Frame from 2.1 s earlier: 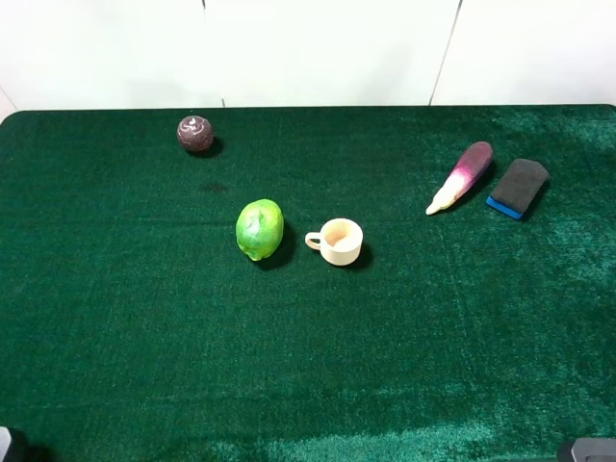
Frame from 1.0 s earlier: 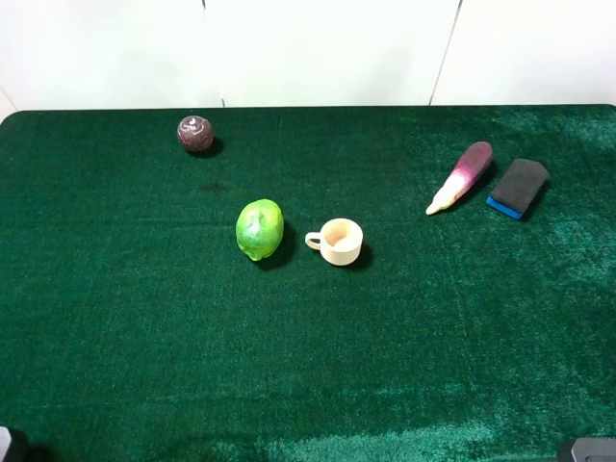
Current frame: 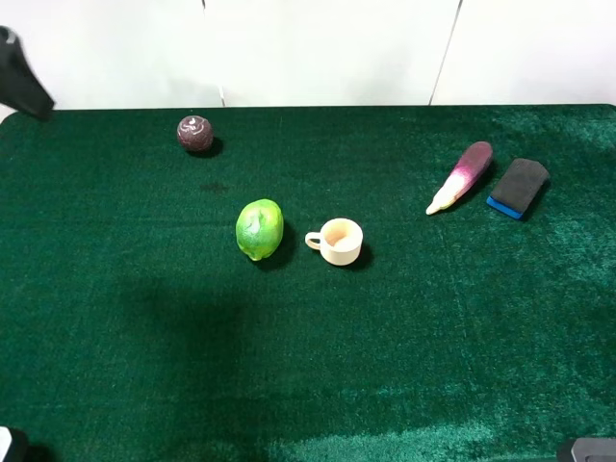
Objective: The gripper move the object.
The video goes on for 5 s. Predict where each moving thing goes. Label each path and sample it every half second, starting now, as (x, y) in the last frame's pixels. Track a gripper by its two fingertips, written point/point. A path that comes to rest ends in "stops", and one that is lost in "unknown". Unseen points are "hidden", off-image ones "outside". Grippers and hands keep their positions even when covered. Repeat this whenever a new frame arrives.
dark purple ball: (194, 134) (194, 134) (194, 134) (194, 134) (194, 134) (194, 134) (194, 133) (194, 132) (194, 130) (193, 121) (191, 107)
black robot gripper: (0, 114)/(47, 118) (42, 103)/(97, 109) (84, 93)/(147, 99) (126, 98)/(190, 103) (146, 118)/(206, 124) (157, 132)/(214, 136) (165, 137)/(216, 139) (170, 138)/(214, 140) (175, 138)/(213, 140) (176, 130)/(213, 133) (174, 117)/(213, 120)

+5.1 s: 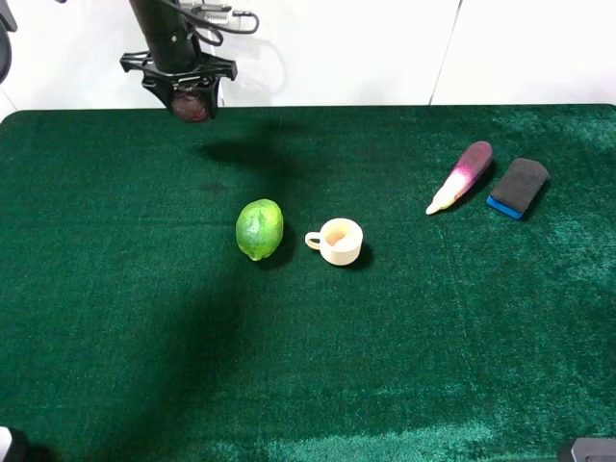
dark purple ball: (191, 104) (238, 105) (296, 115) (349, 125) (386, 136) (403, 143) (413, 146) (412, 150) (407, 158) stops
black robot gripper: (173, 114)/(213, 117) (220, 114)/(259, 121) (278, 123)/(317, 132) (332, 131)/(369, 140) (369, 139)/(405, 151) (387, 144)/(421, 157) (396, 146)/(429, 160) (396, 146)/(432, 160) (393, 145)/(434, 161) (388, 143)/(435, 164) (378, 136)/(433, 163)

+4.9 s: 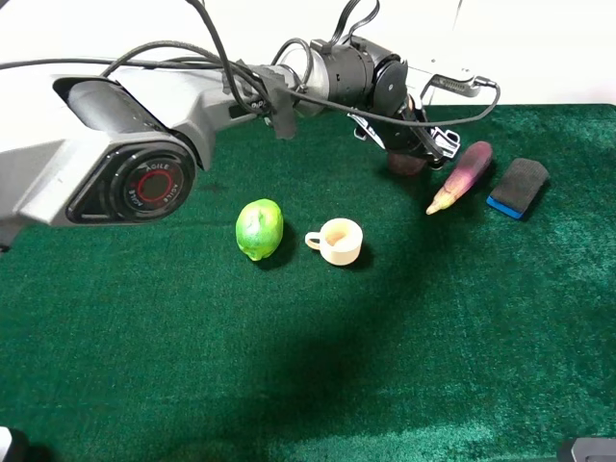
black robot gripper: (382, 142)/(435, 167) (357, 109)/(419, 137) (321, 60)/(398, 92) (281, 4)/(372, 41) (149, 0)/(246, 46) outside outside outside outside outside outside

